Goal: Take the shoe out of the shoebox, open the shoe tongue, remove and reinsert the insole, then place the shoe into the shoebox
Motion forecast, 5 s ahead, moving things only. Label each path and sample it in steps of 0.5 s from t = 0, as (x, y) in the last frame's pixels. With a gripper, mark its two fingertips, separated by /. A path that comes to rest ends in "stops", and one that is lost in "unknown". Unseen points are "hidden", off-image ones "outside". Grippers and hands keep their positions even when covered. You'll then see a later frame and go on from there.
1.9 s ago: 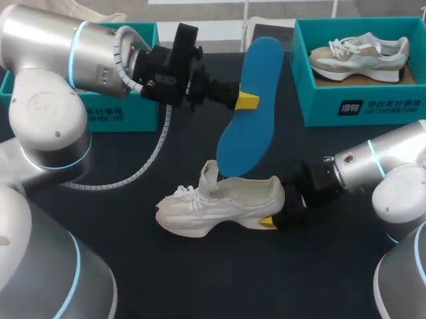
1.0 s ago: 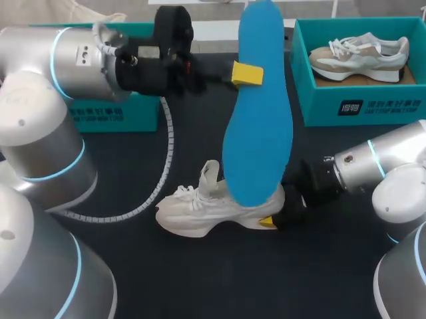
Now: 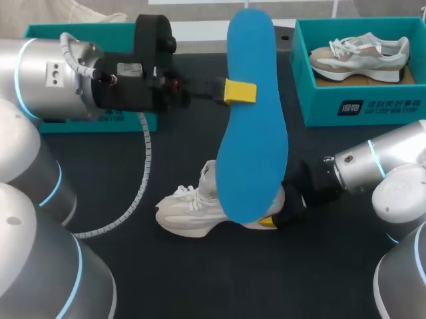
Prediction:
blue and black insole: (252, 124) (251, 121) (248, 118) (253, 112) stops
robot's left gripper: (255, 97)/(255, 96) (254, 92)/(254, 92) (250, 91)/(250, 90) (255, 84)/(254, 83) stops
robot's right gripper: (260, 225)/(257, 199) (260, 225)/(257, 199) (260, 225)/(257, 199) (260, 226)/(257, 198) (260, 222)/(257, 193) (271, 219)/(270, 190) (278, 201)/(281, 170) (265, 186)/(269, 156) (250, 185)/(253, 162) (246, 193)/(250, 174) (247, 198)/(248, 187)

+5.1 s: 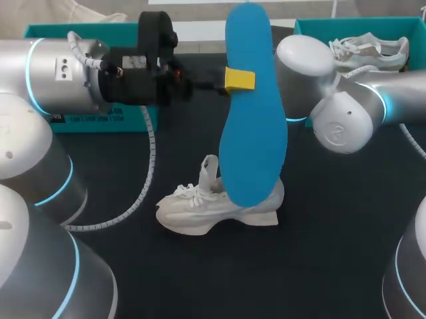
white sneaker with raised tongue: (220, 202) (225, 193) (230, 188) (236, 182) (240, 181) (242, 182) (244, 184) stops
robot's right gripper: (246, 197)/(247, 190) (251, 198)/(251, 197) (259, 199)/(260, 198) (258, 198)/(260, 198) (264, 197)/(266, 197) (264, 200)/(265, 200) (257, 205)/(264, 205) (246, 195)/(277, 196) (257, 193)/(284, 196) (255, 155)/(274, 170) (263, 131)/(268, 155)

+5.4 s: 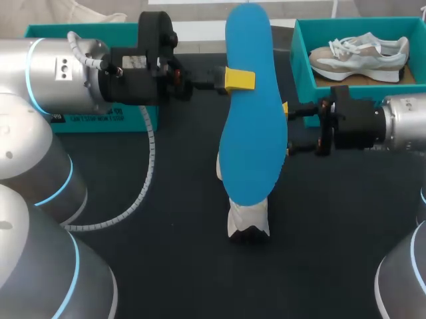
blue and black insole: (253, 112) (253, 112) (235, 104) (217, 100) (206, 111) (196, 124) (197, 134) (197, 144) (204, 149) (220, 148) (230, 149)
robot's left gripper: (255, 84)/(254, 84) (255, 84)/(254, 84) (237, 94)/(237, 95) (217, 101)/(216, 103) (211, 113)/(210, 116) (195, 129)/(195, 132) (193, 141)/(194, 143) (193, 147)/(194, 148) (202, 160)/(202, 161) (223, 157)/(223, 158) (234, 162)/(234, 163)
robot's right gripper: (267, 121)/(269, 148) (268, 117)/(270, 143) (267, 117)/(269, 143) (268, 116)/(270, 143) (267, 117)/(270, 143) (267, 117)/(269, 143) (267, 117)/(269, 143) (267, 116)/(270, 143) (256, 121)/(258, 147) (235, 127)/(236, 145) (231, 133)/(231, 139)

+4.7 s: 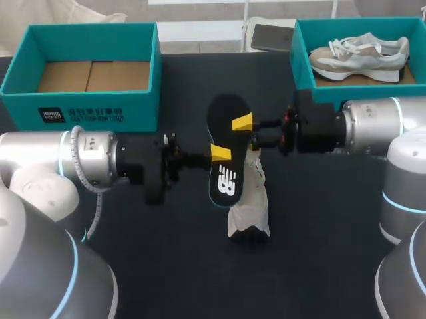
blue and black insole: (228, 148) (231, 149) (235, 151) (236, 155) (231, 158) (228, 159) (228, 161) (228, 161) stops
robot's left gripper: (230, 158)/(230, 160) (235, 162)/(235, 163) (220, 148)/(219, 162) (209, 128)/(196, 157) (217, 128)/(194, 155) (229, 127)/(196, 152) (236, 131)/(194, 147) (243, 125)/(199, 137) (253, 126)/(208, 131) (258, 124)/(214, 128) (265, 115)/(220, 121)
robot's right gripper: (232, 130)/(233, 142) (230, 135)/(231, 137) (233, 139)/(233, 140) (235, 144)/(235, 145) (229, 147)/(229, 148) (227, 148)/(227, 150) (226, 150)/(227, 152) (226, 150)/(226, 151) (226, 148)/(227, 149) stops

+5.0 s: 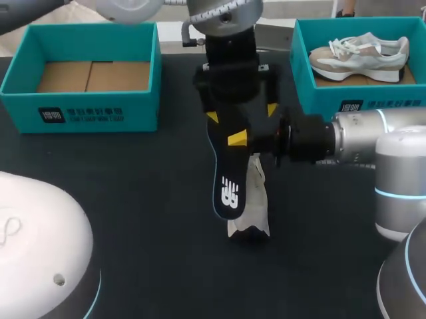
blue and black insole: (229, 158) (232, 157) (236, 156) (239, 156) (237, 155) (227, 156) (219, 158) (219, 159) (211, 163) (198, 171) (194, 171)
robot's left gripper: (265, 115)/(220, 121) (244, 116)/(202, 130) (223, 111)/(190, 135) (223, 101)/(197, 130) (209, 108)/(196, 141) (207, 115)/(207, 148) (222, 127)/(223, 138) (226, 134)/(226, 136) (216, 134)/(216, 136) (206, 146)/(206, 149) (203, 148)/(203, 151)
robot's right gripper: (228, 146)/(228, 147) (231, 145)/(231, 147) (232, 150)/(232, 151) (237, 144)/(237, 145) (238, 142)/(238, 143) (224, 145)/(224, 146) (218, 146)/(218, 148) (218, 146)/(218, 148) (229, 143)/(230, 159) (248, 141)/(256, 158) (258, 144)/(268, 152)

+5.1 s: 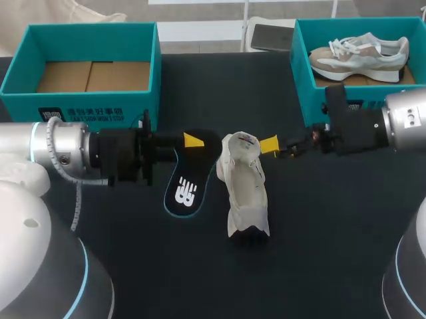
blue and black insole: (193, 171) (193, 171) (193, 171) (193, 171) (199, 185) (214, 206) (226, 211) (234, 219) (237, 217) (240, 215) (242, 215)
robot's left gripper: (203, 148)/(203, 151) (203, 148)/(203, 151) (203, 148)/(203, 151) (203, 148)/(203, 151) (208, 158)/(208, 161) (222, 186)/(223, 189) (231, 187)/(231, 190) (244, 198)/(244, 201) (246, 194)/(246, 197) (248, 195)/(248, 198) (254, 198)/(254, 201)
robot's right gripper: (260, 150)/(272, 154) (269, 158)/(282, 142) (268, 166)/(280, 134) (263, 168)/(270, 129) (278, 180)/(282, 142) (295, 193)/(296, 155) (298, 192)/(298, 154) (298, 194)/(294, 158) (289, 193)/(285, 159) (279, 195)/(277, 161) (277, 195)/(275, 160)

